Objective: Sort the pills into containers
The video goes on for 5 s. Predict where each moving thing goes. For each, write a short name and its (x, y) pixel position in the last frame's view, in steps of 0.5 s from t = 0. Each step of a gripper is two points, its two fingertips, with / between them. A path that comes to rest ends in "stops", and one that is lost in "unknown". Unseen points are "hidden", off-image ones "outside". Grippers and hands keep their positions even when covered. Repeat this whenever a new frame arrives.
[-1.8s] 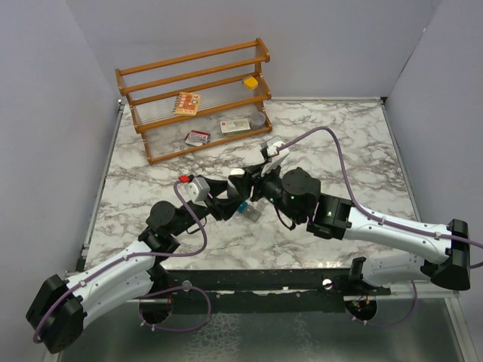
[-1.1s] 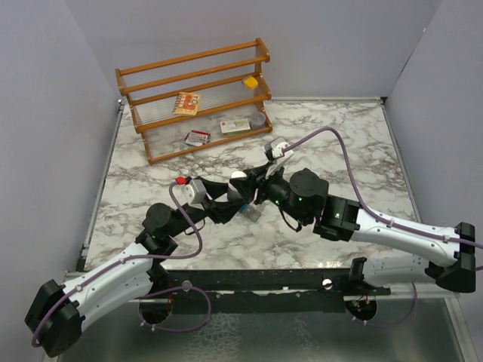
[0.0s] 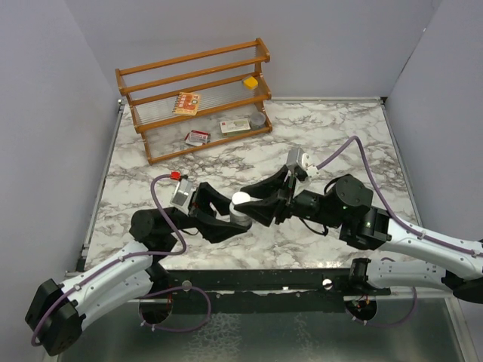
white pill bottle: (240, 210) (239, 224) (237, 231) (241, 221) (239, 190) (232, 183) (227, 184) (228, 185) (229, 185) (230, 186) (234, 187)
white bottle cap: (241, 199) (242, 213) (241, 221) (245, 211) (241, 178) (233, 170) (229, 172) (230, 173) (231, 173) (232, 173) (236, 174)
robot's left gripper: (249, 211)/(246, 228) (247, 223)/(241, 241) (248, 228)/(240, 247) (249, 217)/(246, 235) (241, 186)/(248, 200) (231, 179)/(241, 190) (226, 180)/(237, 191) (226, 180)/(237, 191) (228, 181)/(239, 192) stops
robot's right gripper: (236, 201)/(240, 189) (239, 216)/(240, 202) (239, 227)/(242, 195) (256, 219)/(261, 182) (232, 189)/(251, 163) (232, 168)/(249, 156) (225, 172)/(248, 160) (223, 176)/(246, 165) (222, 176)/(242, 166) (223, 176)/(238, 168) (226, 175)/(236, 170)

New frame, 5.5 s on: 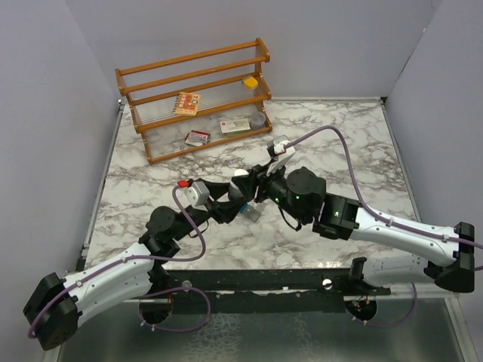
white pill bottle: (239, 188) (243, 197) (246, 208) (246, 214) (245, 216) (241, 211) (233, 206) (231, 209) (235, 215) hidden hidden
white bottle cap: (241, 175) (245, 186) (247, 196) (250, 202) (244, 200) hidden (224, 149) stops
robot's left gripper: (240, 184)/(249, 197) (249, 196)/(253, 211) (254, 207)/(255, 223) (252, 213)/(251, 231) (251, 212)/(252, 229) (246, 209)/(249, 225) (234, 203)/(242, 215) (225, 210)/(235, 218) (229, 219)/(239, 227) (235, 223)/(245, 231) (235, 224)/(246, 232)
robot's right gripper: (234, 177)/(243, 172) (244, 187)/(252, 179) (243, 199)/(248, 188) (245, 205)/(250, 193) (243, 204)/(253, 184) (255, 185)/(269, 171) (256, 175)/(274, 165) (263, 164)/(285, 157) (277, 151)/(297, 148) (292, 163)/(303, 162) (296, 171)/(304, 171)

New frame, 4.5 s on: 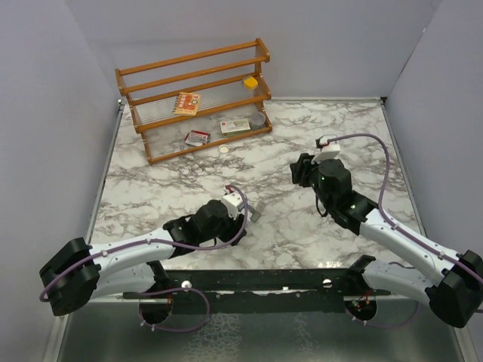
robot's right gripper: (292, 163)/(303, 163) (296, 171)/(304, 171) (296, 174)/(304, 173) (296, 176)/(304, 175) (296, 178)/(304, 177) stops

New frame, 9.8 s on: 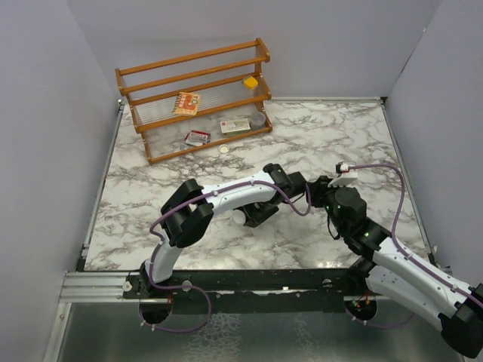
white pill bottle: (244, 216) (243, 216) (243, 217) (243, 217) (243, 216) (244, 215) (243, 218) (245, 216) hidden hidden (203, 183)
robot's left gripper: (236, 211)/(244, 223) (235, 213)/(243, 225) (235, 216)/(243, 228) (233, 211)/(241, 223) (232, 211)/(239, 223) (235, 210)/(243, 223) (234, 214)/(242, 227) (235, 213)/(243, 225) (239, 206)/(249, 218) (223, 196)/(237, 205) (198, 190)/(214, 194)
robot's right gripper: (305, 182)/(313, 182) (305, 182)/(313, 182) (305, 184)/(313, 184) (305, 184)/(313, 183) (304, 185)/(312, 185) (304, 184)/(311, 184) (304, 185)/(311, 184) (304, 184)/(311, 184) (301, 185)/(308, 185) (292, 174)/(300, 173) (245, 144)/(248, 143)

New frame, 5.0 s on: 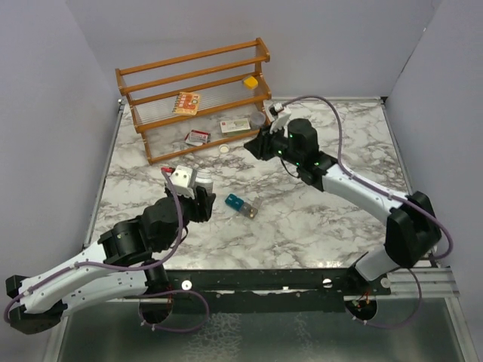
white pill bottle: (203, 183) (202, 185) (202, 186) (202, 187) (202, 187) (202, 188) (205, 189) (208, 190) (210, 190) stops
white bottle cap: (224, 149) (224, 149) (224, 149) (224, 149) hidden hidden hidden hidden hidden (299, 167) (299, 167)
robot's left gripper: (198, 190)/(213, 194) (198, 192)/(213, 196) (196, 191)/(211, 195) (198, 193)/(213, 197) (199, 194)/(214, 198) (199, 194)/(214, 198) (200, 194)/(215, 199) (205, 197)/(220, 202) stops
robot's right gripper: (245, 145)/(249, 143) (223, 126)/(225, 125) (226, 139)/(232, 138) (224, 153)/(230, 152) (224, 150)/(230, 150) (225, 148)/(226, 148) (237, 149)/(238, 148) (280, 142)/(281, 141) (291, 153)/(292, 151) (290, 154)/(294, 148) (288, 143)/(296, 137)

